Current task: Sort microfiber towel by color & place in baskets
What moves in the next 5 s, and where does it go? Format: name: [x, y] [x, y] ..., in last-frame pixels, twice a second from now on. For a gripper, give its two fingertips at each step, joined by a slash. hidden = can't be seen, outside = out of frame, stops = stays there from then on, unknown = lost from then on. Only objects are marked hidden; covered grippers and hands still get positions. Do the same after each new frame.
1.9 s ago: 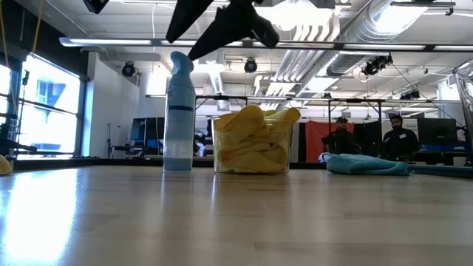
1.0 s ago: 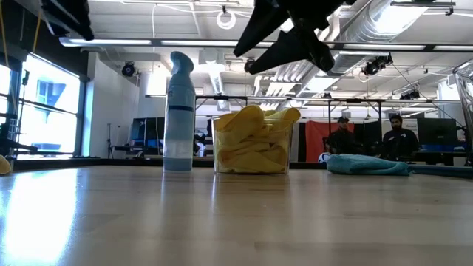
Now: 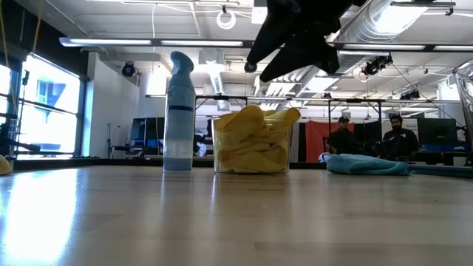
yellow microfiber towel: [4, 165] hidden hidden [75, 114] [132, 115] [166, 92] [170, 73] [201, 58] [240, 46] [238, 72] [239, 101]
robot's left gripper: outside outside outside [100, 15]/[100, 15] outside outside outside outside outside [108, 3]/outside [105, 8]/outside
robot's right gripper: [251, 66]/[262, 80] [251, 66]/[262, 81] [249, 65]/[261, 80] [202, 10]/[212, 30] outside/[204, 17] [194, 12]/[206, 32] [194, 14]/[195, 16] [197, 11]/[197, 12] outside [248, 36]/[248, 36] [249, 81]/[249, 81]

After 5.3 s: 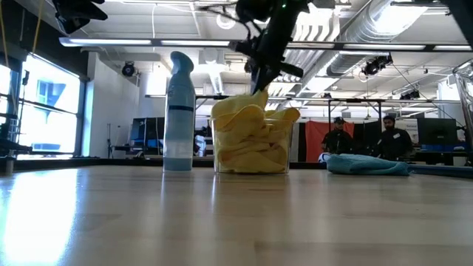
yellow microfiber towel: [240, 118] [242, 128] [241, 131] stops
blue microfiber towel: [367, 165] [367, 165] [367, 165] [367, 165] [367, 165] [367, 165] [367, 165] [368, 164] [376, 161] [382, 113] [394, 60]
robot's right gripper: [254, 95]/[254, 95] [245, 142]/[245, 142] [237, 146]/[245, 148] [242, 104]/[251, 108] [284, 86]/[293, 86] [302, 99]/[312, 98] [347, 135]/[360, 134] [362, 169]/[376, 170] [377, 174]/[379, 174] [386, 93]/[387, 93] outside

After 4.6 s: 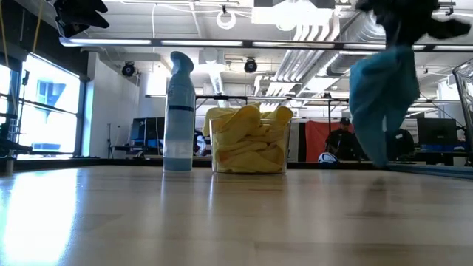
blue microfiber towel: [382, 98] [397, 50] hidden hidden [470, 18] hidden hidden [469, 63] stops
clear plastic basket: [466, 107] [466, 107] [466, 107] [466, 107] [465, 111] [463, 119] stops
robot's left gripper: [106, 16]/[105, 2] [106, 16]/[105, 2] [106, 15]/[104, 2] [106, 16]/[105, 2] [105, 15]/[104, 1] [105, 15]/[104, 1] [105, 15]/[104, 1] [106, 15]/[104, 1] [108, 20]/[107, 7] [112, 34]/[113, 22] [94, 32]/[96, 18]
robot's right gripper: [388, 71]/[388, 71] outside outside outside outside outside outside outside outside [245, 66]/[260, 80] [274, 105]/[286, 115]

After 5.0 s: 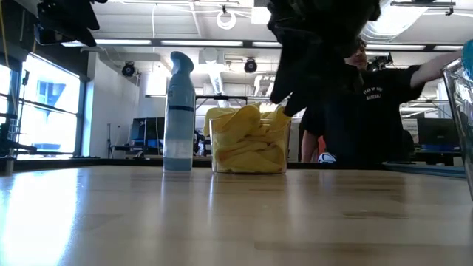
blue microfiber towel: hidden hidden hidden hidden [35, 140] [106, 88] [180, 53] [176, 42] [176, 46] [169, 45] [162, 43]
robot's left gripper: [94, 32]/[96, 18] [27, 56]/[34, 42] outside outside outside [104, 29]/[104, 29] [176, 16]/[176, 16] outside [173, 21]/[173, 21] [148, 16]/[148, 16] outside
robot's right gripper: [274, 105]/[286, 115] [318, 83]/[325, 95] [330, 82]/[335, 94] [330, 81]/[335, 94] [326, 78]/[330, 91] outside/[278, 19] outside [193, 23]/[201, 25] [192, 19]/[200, 22] [179, 10]/[184, 14] [175, 16]/[179, 21]

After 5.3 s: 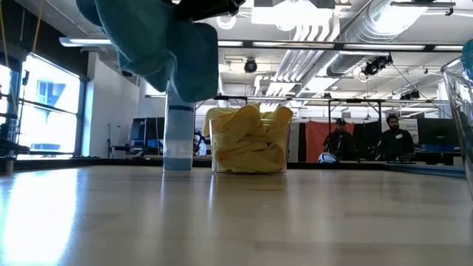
blue microfiber towel: [469, 63] [469, 63] [469, 63] [469, 63] [469, 65] [470, 69] [469, 74] [467, 79] [466, 83] stops
blue microfiber towel: [157, 43] [178, 53] [259, 33] hidden hidden hidden hidden hidden [463, 55] stops
robot's right gripper: [176, 18]/[179, 22] [186, 25]/[186, 26] outside outside outside outside outside outside outside outside [262, 20]/[276, 26]

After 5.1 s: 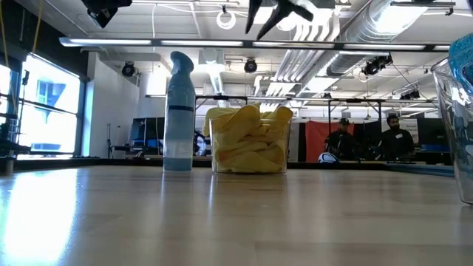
yellow microfiber towel: [238, 129] [238, 129] [231, 132] stops
robot's left gripper: outside [124, 3]/outside [126, 16]/[123, 9] [126, 17]/[124, 11] [127, 17]/[124, 11] [126, 18]/[125, 11] [127, 18]/[125, 12] [127, 20]/[126, 13] [127, 20]/[126, 13] [127, 20]/[126, 13] [141, 14]/[139, 8]
robot's right gripper: [249, 31]/[260, 36] [238, 97]/[238, 97] [227, 156]/[227, 156] [238, 109]/[238, 109] [261, 76]/[261, 76] [306, 114]/[306, 114] [348, 119]/[348, 119] [366, 95]/[366, 95] [371, 68]/[371, 68] stops

